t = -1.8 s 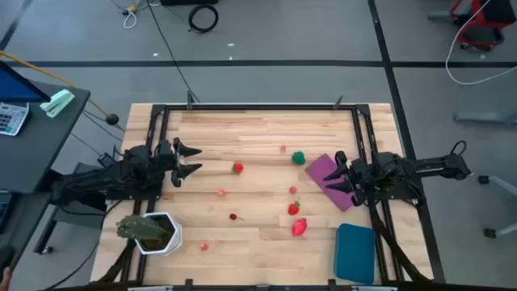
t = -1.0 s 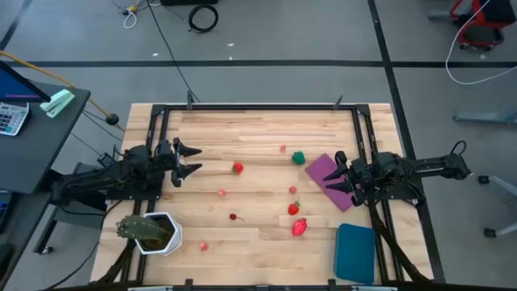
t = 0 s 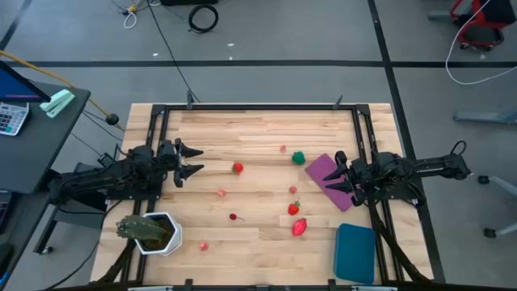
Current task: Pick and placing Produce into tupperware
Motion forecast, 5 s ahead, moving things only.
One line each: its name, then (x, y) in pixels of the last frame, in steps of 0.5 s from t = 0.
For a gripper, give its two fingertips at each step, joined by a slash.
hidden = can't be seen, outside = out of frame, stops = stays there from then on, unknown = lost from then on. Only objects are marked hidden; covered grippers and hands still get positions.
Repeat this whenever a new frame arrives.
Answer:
robot's left gripper: (203, 153)/(204, 166) (203, 152)/(204, 165) (203, 152)/(203, 164) (203, 151)/(203, 163) (203, 153)/(204, 163) (200, 145)/(201, 154) (192, 134)/(191, 146) (192, 119)/(196, 132) (204, 121)/(209, 134) stops
robot's right gripper: (326, 187)/(323, 180) (326, 187)/(323, 181) (325, 187)/(322, 182) (324, 184)/(322, 178) (331, 165)/(331, 157) (319, 154)/(322, 143) (304, 153)/(312, 143) (297, 160)/(306, 152) (295, 163)/(304, 154) stops

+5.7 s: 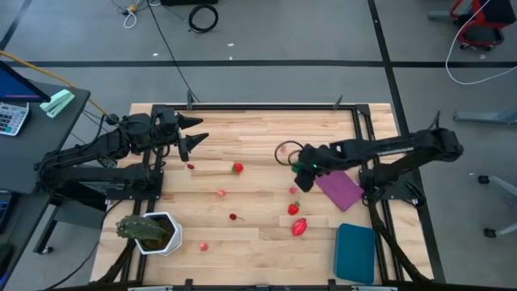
green toy bell pepper: (298, 167) (312, 196) hidden hidden hidden hidden hidden hidden (343, 250) stops
robot's right gripper: (298, 176)/(303, 170) (311, 205)/(317, 199) (343, 245)/(352, 241) (357, 257)/(367, 254) (347, 259)/(357, 255) (340, 258)/(351, 251) (343, 258)/(354, 253) (330, 244)/(338, 238) (305, 197)/(312, 186) (301, 180)/(309, 170) (300, 173)/(309, 164)

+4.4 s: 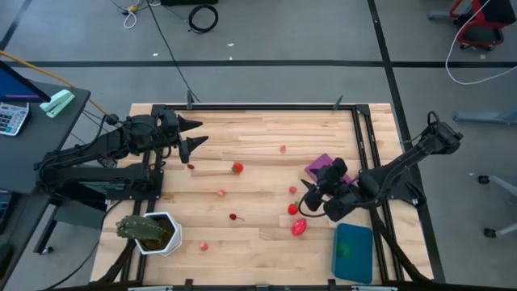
robot's right gripper: (301, 180)/(309, 170) (301, 175)/(309, 165) (300, 170)/(309, 161) (300, 170)/(309, 161) (291, 176)/(297, 166) (292, 188)/(297, 178) stops

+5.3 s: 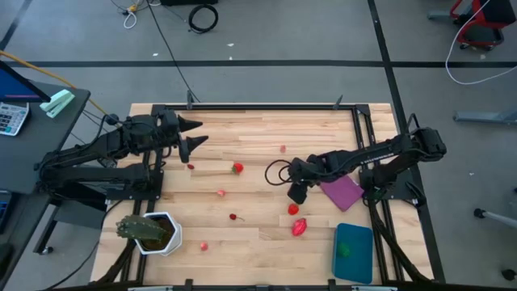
robot's left gripper: (203, 124)/(209, 137) (205, 118)/(211, 131) (208, 119)/(213, 132) (208, 118)/(213, 132) (217, 128)/(221, 143) (227, 140)/(230, 155) (231, 145)/(234, 159) (232, 147)/(236, 160) (230, 149)/(233, 162) (231, 160)/(235, 172) (230, 161)/(235, 172)
robot's right gripper: (291, 188)/(297, 179) (292, 197)/(296, 187) (291, 195)/(296, 184) (292, 188)/(293, 186) (307, 194)/(308, 193) (331, 225)/(332, 224) (351, 246)/(353, 243) (346, 246)/(350, 238) (319, 216)/(323, 208) (305, 177)/(310, 171) (305, 177)/(310, 170)

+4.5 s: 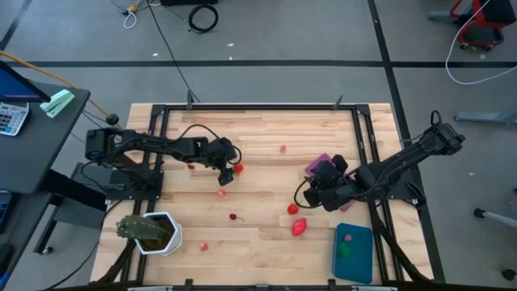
red toy strawberry: (238, 168) (238, 168) (238, 168) (238, 168) (238, 169) (251, 175) (267, 183) (290, 198) (319, 226) (339, 242) (342, 246)
robot's left gripper: (231, 160)/(235, 172) (230, 161)/(235, 172) (228, 163)/(233, 175) (229, 164)/(232, 171) (231, 167)/(231, 167) (240, 168)/(240, 168) (260, 182)/(260, 182) (284, 198)/(284, 198) (324, 225)/(324, 225) (331, 238)/(331, 238) (335, 242)/(335, 242)
robot's right gripper: (305, 177)/(310, 171) (305, 177)/(310, 170) (305, 177)/(310, 171) (305, 177)/(310, 171) (305, 177)/(310, 171) (305, 177)/(310, 171) (305, 172)/(310, 166) (312, 155)/(318, 149) (336, 142)/(341, 136) (327, 149)/(333, 142) (322, 154)/(328, 146)

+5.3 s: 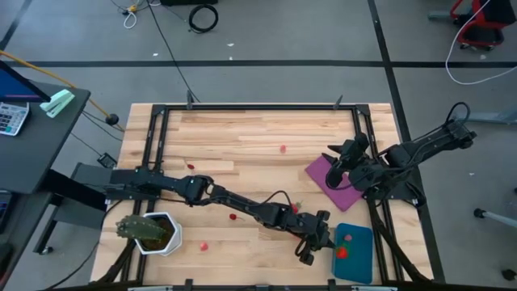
red toy strawberry: (341, 252) (340, 255) (341, 264) stops
pink toy dragon fruit: (299, 227) (299, 227) (299, 227) (299, 227) (299, 227) (299, 227) (299, 227) (294, 226) (290, 222) (305, 226) (332, 238)
robot's left gripper: (334, 247)/(334, 247) (334, 250)/(333, 251) (335, 249)/(333, 253) (326, 219)/(324, 226) (271, 186)/(270, 190) (239, 145)/(239, 145) (226, 139)/(227, 146) (227, 132)/(229, 143) stops
robot's right gripper: (322, 154)/(328, 147) (322, 154)/(328, 147) (322, 154)/(328, 147) (320, 176)/(323, 168) (324, 202)/(326, 194) (310, 226)/(309, 216) (301, 236)/(299, 224) (299, 234)/(295, 220) (294, 229)/(293, 217) (305, 232)/(305, 221) (347, 252)/(350, 243)

